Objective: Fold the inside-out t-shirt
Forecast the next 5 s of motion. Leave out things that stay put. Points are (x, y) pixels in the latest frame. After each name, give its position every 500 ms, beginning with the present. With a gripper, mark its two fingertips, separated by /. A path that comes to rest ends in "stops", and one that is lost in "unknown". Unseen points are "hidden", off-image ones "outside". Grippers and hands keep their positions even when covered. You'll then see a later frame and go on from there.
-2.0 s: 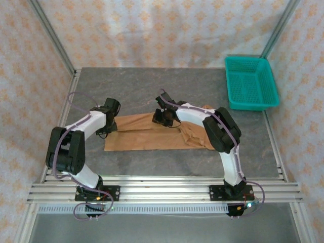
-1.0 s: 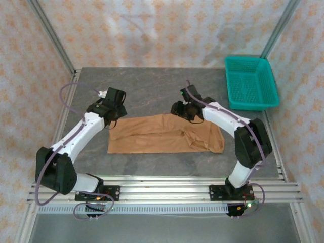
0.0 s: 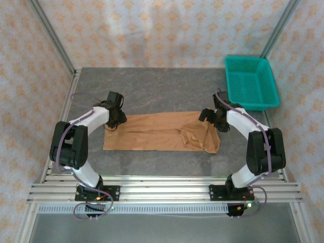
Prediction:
tan t-shirt: (163, 132) (163, 132) (163, 133) (168, 131) (163, 130) (149, 130) (148, 131) (146, 132) stops
robot's left gripper: (116, 123)/(122, 120) (99, 114)/(113, 105) (101, 114)/(114, 106) (111, 119)/(123, 111) (108, 118)/(119, 108) (98, 120)/(108, 108) (96, 122)/(105, 110) (121, 120)/(133, 114) (145, 116)/(156, 114) (149, 123)/(158, 123) (149, 121)/(149, 121)
robot's right gripper: (203, 120)/(219, 127) (205, 128)/(216, 131) (205, 129)/(205, 129) (210, 119)/(210, 119) (193, 112)/(193, 112) (156, 115)/(156, 115) (122, 117)/(135, 119) (176, 115)/(184, 119) (192, 119)/(198, 124) (187, 119)/(194, 123) (170, 125)/(174, 127)

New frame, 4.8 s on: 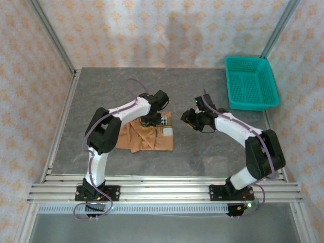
tan t-shirt: (145, 132) (145, 132) (145, 131) (145, 131) (145, 131) (145, 131) (145, 131) (146, 131) (150, 129) (153, 128) (158, 131)
robot's left gripper: (150, 124)/(152, 124) (140, 126)/(140, 126) (116, 139)/(125, 136) (139, 128)/(147, 126) (125, 129)/(131, 126) (120, 120)/(125, 117) (143, 121)/(148, 120) (111, 121)/(115, 119) (130, 124)/(135, 122) (130, 132)/(134, 130) (142, 100)/(147, 99)
robot's right gripper: (183, 120)/(188, 124) (164, 126)/(166, 128) (161, 123)/(163, 125) (162, 124)/(164, 125) (163, 125)/(165, 126) (163, 125)/(164, 126) (163, 125)/(164, 126) (163, 125)/(164, 126) (159, 114)/(161, 116) (170, 120)/(172, 121) (184, 139)/(186, 140)

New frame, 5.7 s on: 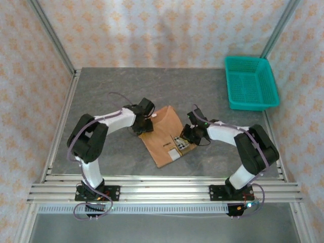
tan t-shirt: (166, 136) (164, 134) (164, 134) (164, 134) (164, 134) (165, 133) (163, 125) stops
robot's left gripper: (144, 131)/(149, 130) (143, 108)/(151, 106) (135, 111)/(143, 108) (138, 116)/(144, 113) (144, 115)/(147, 113) (152, 114)/(153, 114) (151, 93)/(151, 93) (147, 106)/(156, 102) (147, 106)/(158, 103) (157, 108)/(159, 107) (157, 108)/(157, 108)
robot's right gripper: (182, 138)/(184, 139) (179, 132)/(186, 136) (180, 114)/(189, 117) (180, 117)/(186, 119) (181, 117)/(186, 119) (177, 116)/(177, 116) (178, 103)/(179, 103) (181, 108)/(181, 108) (181, 107)/(181, 107) (181, 108)/(181, 108) (179, 107)/(186, 110)

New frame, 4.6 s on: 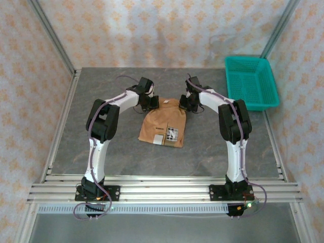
tan t-shirt: (164, 123) (165, 124) (166, 126) (163, 119) (160, 112) (158, 107) (157, 115) (156, 123) stops
robot's left gripper: (157, 107)/(158, 107) (157, 108)/(157, 108) (155, 111)/(155, 111) (154, 104)/(155, 104) (154, 64)/(155, 64) (152, 122)/(153, 122) (144, 126)/(144, 126) (140, 125)/(141, 125) (129, 119)/(140, 118) (144, 129)/(151, 126) (139, 125)/(147, 123)
robot's right gripper: (181, 108)/(182, 108) (181, 108)/(185, 110) (178, 108)/(178, 108) (178, 103)/(178, 103) (179, 65)/(179, 65) (170, 114)/(170, 114) (170, 117)/(171, 117) (168, 115)/(168, 115) (170, 112)/(178, 114) (165, 118)/(167, 119) (167, 120)/(169, 121)

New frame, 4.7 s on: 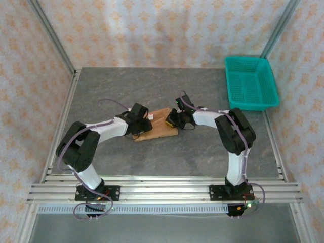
tan t-shirt: (155, 125) (155, 125) (155, 125) (155, 124) (151, 125) (144, 125) (138, 118) (121, 103) (112, 98) stops
robot's left gripper: (143, 129)/(149, 127) (139, 121)/(148, 119) (131, 120)/(139, 116) (162, 121)/(171, 118) (151, 125)/(160, 123) (145, 126)/(151, 124) (138, 124)/(143, 122) (122, 106)/(127, 104) (112, 104)/(118, 101) (119, 100)/(126, 98) (127, 108)/(137, 105)
robot's right gripper: (167, 122)/(168, 123) (165, 113)/(168, 115) (164, 112)/(167, 115) (190, 97)/(195, 102) (192, 105)/(198, 111) (191, 104)/(196, 109) (191, 103)/(196, 108) (192, 107)/(197, 112) (190, 111)/(195, 116) (185, 113)/(190, 118) (186, 112)/(192, 117)

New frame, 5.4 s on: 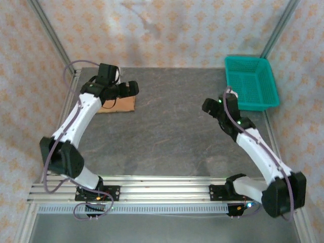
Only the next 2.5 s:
robot's left gripper: (117, 93)/(135, 89) (110, 107)/(128, 103) (106, 112)/(124, 109) (101, 107)/(120, 102) (101, 115)/(119, 115) (98, 116)/(116, 116)
robot's right gripper: (208, 103)/(222, 109) (219, 114)/(238, 119) (224, 111)/(241, 117) stops

